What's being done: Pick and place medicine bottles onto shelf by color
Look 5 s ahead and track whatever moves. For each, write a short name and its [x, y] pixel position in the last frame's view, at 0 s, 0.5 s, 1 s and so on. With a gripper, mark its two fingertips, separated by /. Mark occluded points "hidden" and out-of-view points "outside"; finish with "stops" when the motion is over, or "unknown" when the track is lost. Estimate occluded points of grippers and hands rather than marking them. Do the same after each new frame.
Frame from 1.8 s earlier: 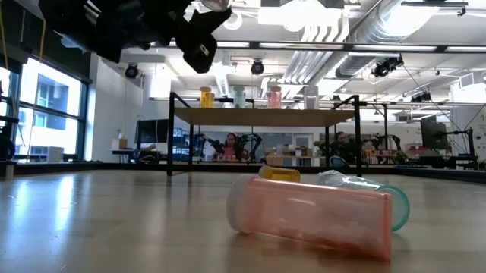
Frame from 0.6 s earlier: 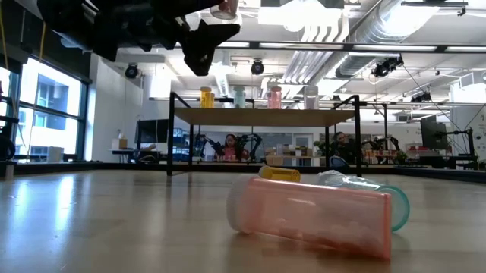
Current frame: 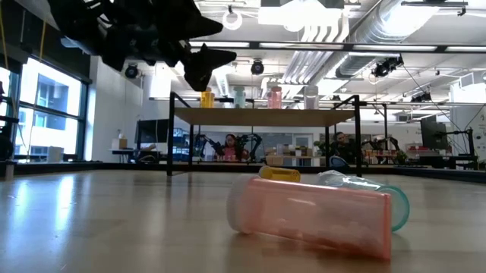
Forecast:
clear bottle with red pills: hidden [294, 17] [298, 53] [302, 80] [308, 79] [320, 64] [331, 70] [328, 86] [323, 94] stops
robot's right gripper: outside [287, 14]/[294, 16] [292, 64]/[300, 66] [294, 76]/[302, 79] [301, 79]/[308, 80] [304, 66]/[311, 69] [336, 58]/[343, 60] [321, 79]/[328, 82] [316, 89]/[323, 91] [315, 91]/[324, 93] [315, 90]/[326, 93]

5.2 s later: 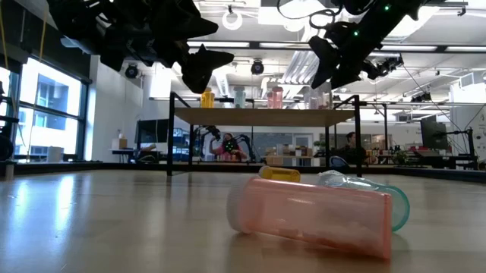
yellow medicine bottle: [279, 175] [279, 175] [279, 175] [279, 175] [279, 175] [279, 175] [279, 175] [279, 175] [272, 166] [261, 100] [268, 24]
robot's left gripper: [232, 57]/[218, 32] [232, 57]/[218, 32] [231, 60]/[217, 34] [230, 62]/[217, 33] [206, 73]/[198, 49] [185, 88]/[179, 68] [185, 88]/[179, 68] [186, 88]/[179, 68] [186, 87]/[178, 68] [187, 86]/[177, 70] [197, 71]/[185, 57]
robot's right gripper: [312, 88]/[323, 91] [311, 84]/[321, 87] [299, 54]/[308, 62] [307, 59]/[315, 68] [286, 110]/[296, 114] [272, 130]/[283, 135] [276, 165]/[288, 167] [280, 181]/[292, 182] [278, 178]/[282, 178] [257, 109]/[261, 112] [279, 20]/[283, 23]

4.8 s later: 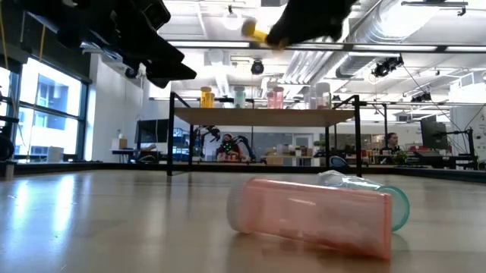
yellow medicine bottle: [264, 35] [274, 7] hidden hidden hidden hidden hidden hidden hidden hidden [213, 16]
robot's left gripper: [195, 75]/[183, 61] [201, 51]/[188, 34] [200, 13]/outside outside outside outside outside outside outside outside outside
robot's right gripper: [267, 44]/[271, 48] [286, 12]/[292, 15] outside outside outside outside outside outside outside outside outside

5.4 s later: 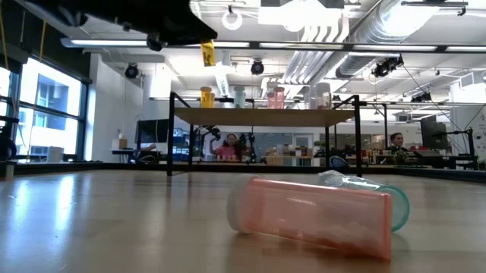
yellow medicine bottle: [207, 49] [210, 72] [205, 83] [203, 92] stops
robot's left gripper: [212, 39]/[216, 36] [214, 65]/[219, 61] [206, 76]/[212, 74] [205, 87]/[211, 85] [205, 90]/[211, 88] [205, 90]/[212, 88] [204, 90]/[213, 88] [202, 77]/[212, 74] [187, 47]/[195, 41] [178, 56]/[180, 47] [199, 73]/[198, 64]
robot's right gripper: outside outside outside outside outside outside outside outside outside/[252, 1] outside/[253, 3] outside

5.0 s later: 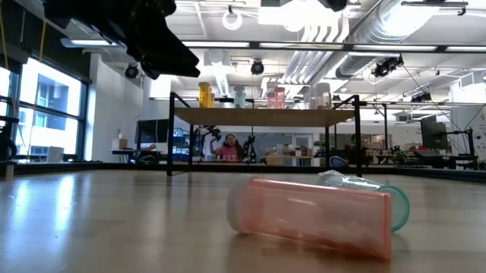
teal medicine bottle: [364, 200] [364, 200] [364, 200] [364, 200] [364, 200] [389, 202] [407, 203] stops
robot's left gripper: [199, 73]/[198, 64] [198, 48]/[195, 34] [180, 27]/[176, 11] [179, 32]/[174, 17] [179, 32]/[174, 17] [179, 33]/[174, 18] [178, 33]/[174, 18] [178, 33]/[174, 18] [176, 38]/[172, 24] stops
robot's right gripper: outside outside outside/[296, 1] [323, 77]/[344, 98] [308, 145]/[335, 159] [329, 199]/[354, 200] [360, 206]/[371, 204] [323, 139]/[332, 139] [392, 98]/[379, 100] [401, 126]/[368, 122] [376, 116]/[347, 112]

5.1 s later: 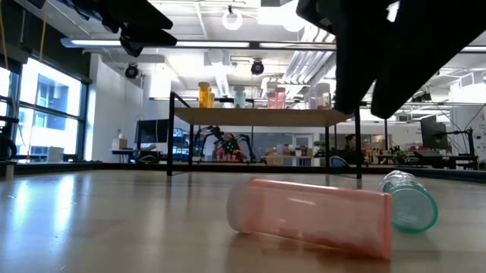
teal medicine bottle: [409, 202] [409, 202] [401, 201] [375, 190] [334, 170] [273, 124] [210, 77] [187, 59] [179, 32] [171, 15] [173, 22]
robot's left gripper: [176, 42]/[172, 28] [176, 42]/[172, 28] [176, 42]/[172, 29] [176, 43]/[171, 29] [168, 54]/[163, 37] [157, 58]/[150, 36] [158, 67]/[151, 46] [171, 53]/[161, 26] [158, 64]/[145, 36] [159, 48]/[147, 17] [162, 33]/[150, 0]
robot's right gripper: [375, 116]/[346, 112] [441, 211]/[377, 186] [418, 230]/[366, 206] [424, 225]/[384, 206] [348, 188]/[336, 179] [256, 112]/[247, 102] [200, 67]/[192, 57] [197, 64]/[190, 54] [185, 40]/[179, 29] [178, 26]/[171, 16] [179, 29]/[172, 19]

